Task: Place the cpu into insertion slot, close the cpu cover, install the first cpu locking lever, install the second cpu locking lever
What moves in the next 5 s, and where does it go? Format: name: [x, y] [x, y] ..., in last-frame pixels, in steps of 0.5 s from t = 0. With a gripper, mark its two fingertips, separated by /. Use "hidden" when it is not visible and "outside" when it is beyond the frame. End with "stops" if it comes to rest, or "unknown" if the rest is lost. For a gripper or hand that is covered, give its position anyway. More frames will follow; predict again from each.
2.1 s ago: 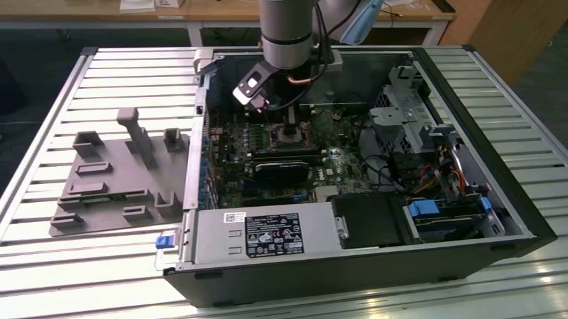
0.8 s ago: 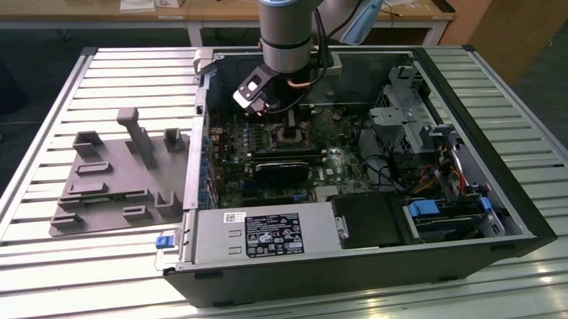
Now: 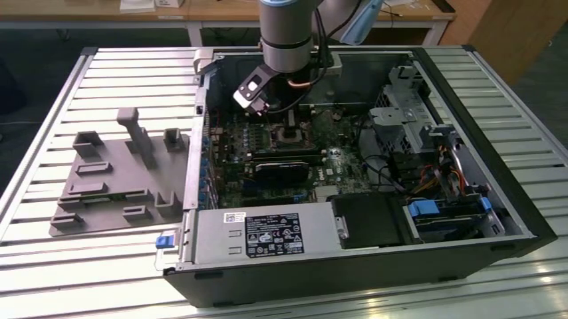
gripper: [290, 139]/[290, 138] [290, 136]/[290, 136] [291, 132]/[291, 131] [291, 127]/[291, 127] [292, 123]/[292, 123] [292, 122]/[292, 122] [292, 122]/[292, 122] [292, 121]/[292, 121] [292, 120]/[292, 120] stops

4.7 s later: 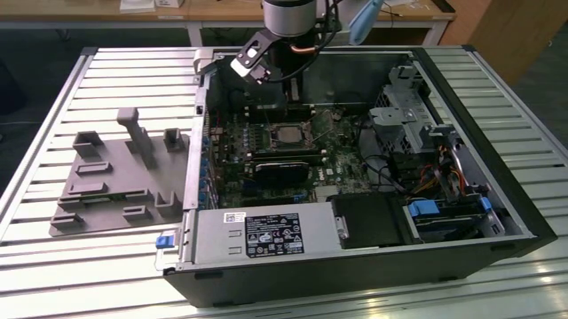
gripper: [293, 120]/[293, 120] [300, 119]/[300, 119] [309, 119]/[309, 119] [319, 118]/[319, 118] [330, 118]/[330, 118] [340, 117]/[339, 117] [342, 118]/[342, 118] [341, 120]/[341, 120] [339, 122]/[339, 122] stops

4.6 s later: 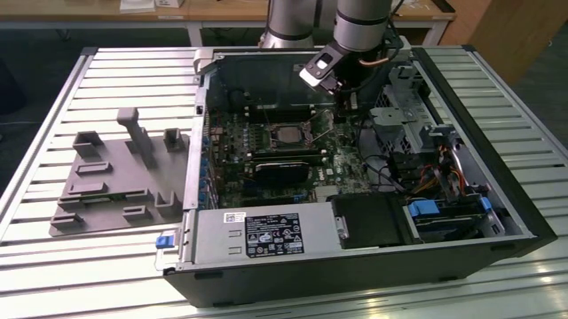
metal cpu cover frame: [319, 126] [319, 125] [318, 125] [318, 125] [317, 124] [315, 124] [312, 124] [309, 124] [305, 123] [302, 124] [299, 127]
gripper: [337, 126]/[337, 126] [337, 126]/[337, 126] [334, 126]/[334, 126] [329, 126]/[329, 126] [328, 126]/[328, 126] [326, 127]/[326, 126] [323, 127]/[323, 127] [317, 127]/[317, 127] [313, 127]/[313, 127] [310, 127]/[310, 127] [308, 128]/[308, 127]

